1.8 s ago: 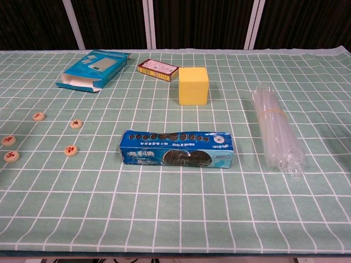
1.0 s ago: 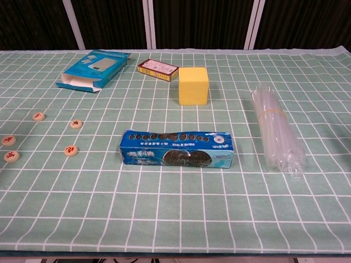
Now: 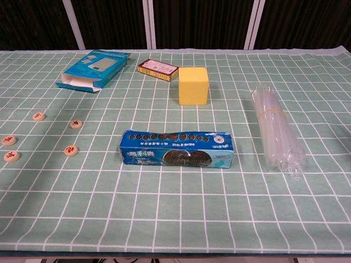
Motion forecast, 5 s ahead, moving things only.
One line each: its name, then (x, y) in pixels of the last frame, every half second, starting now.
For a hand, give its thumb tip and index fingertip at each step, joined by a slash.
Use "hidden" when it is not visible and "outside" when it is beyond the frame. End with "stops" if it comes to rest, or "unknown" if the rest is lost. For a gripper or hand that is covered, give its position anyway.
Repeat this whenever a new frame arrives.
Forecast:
round wooden Chinese chess piece: (76, 124) (76, 124) (76, 124) (76, 124) (77, 124) (78, 123) (32, 126) (10, 139) (6, 151) (9, 152) (9, 152)
left robot hand: outside outside (70, 124)/(81, 110) (73, 128)/(81, 118) (74, 130)/(80, 120) (76, 128)/(82, 119) (28, 132)/(38, 122) (6, 145)/(17, 134) (1, 157)/(13, 146) (4, 159)/(17, 147) (3, 159)/(16, 147)

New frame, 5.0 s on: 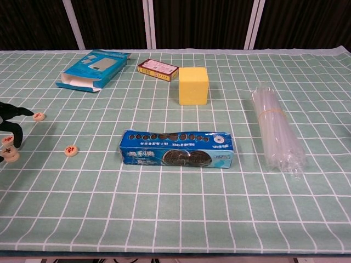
round wooden Chinese chess piece: (71, 151) (71, 151) (71, 151) (71, 151) (71, 151) (71, 151) (69, 152) (41, 143) (12, 144) (2, 147) (6, 148)
left robot hand: (3, 159)/(16, 147) (3, 158)/(17, 146) (26, 144)/(41, 131) (50, 145)/(63, 132) (65, 154)/(77, 142) (66, 157)/(77, 146) (66, 157)/(75, 147) (38, 149)/(49, 139) (10, 149)/(17, 139) (0, 153)/(8, 142) (1, 154)/(13, 142)

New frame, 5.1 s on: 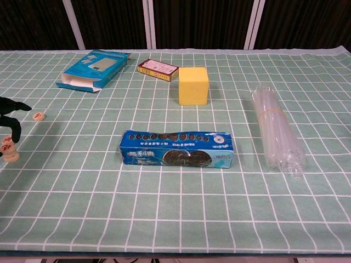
round wooden Chinese chess piece: (8, 140) (8, 140) (8, 140) (8, 140) (7, 141) (6, 142) (2, 138) (0, 126) (2, 137) (4, 143) (4, 144)
left robot hand: (2, 154)/(15, 142) (0, 147)/(13, 129) (0, 140)/(12, 121) (1, 144)/(16, 129) (1, 147)/(14, 135) (0, 148)/(13, 139) (0, 144)/(8, 134) (0, 132)/(5, 122) (0, 144)/(9, 133) (0, 150)/(12, 139) (0, 151)/(11, 140)

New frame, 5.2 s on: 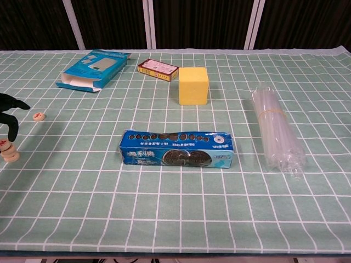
round wooden Chinese chess piece: (38, 117) (38, 117) (38, 117) (38, 117) (38, 117) (38, 117) (37, 118) (35, 120) (32, 121) (30, 119) (14, 109)
left robot hand: (0, 152)/(11, 141) (1, 152)/(13, 140) (0, 142)/(18, 123) (14, 122)/(33, 99) (31, 120)/(45, 102) (31, 121)/(42, 107) (33, 124)/(42, 113) (35, 125)/(41, 117) (32, 126)/(38, 118) (30, 123)/(37, 115) (13, 113)/(21, 104)

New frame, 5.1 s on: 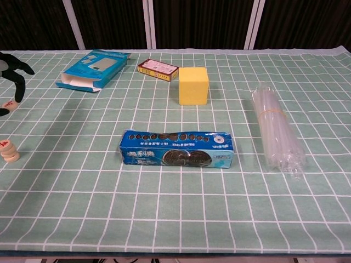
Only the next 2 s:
round wooden Chinese chess piece: (10, 106) (2, 135) (2, 140) (5, 141) (5, 142)
left robot hand: (9, 111)/(18, 101) (0, 141)/(8, 131) (0, 146)/(9, 136) (0, 148)/(13, 138) (0, 150)/(14, 136)

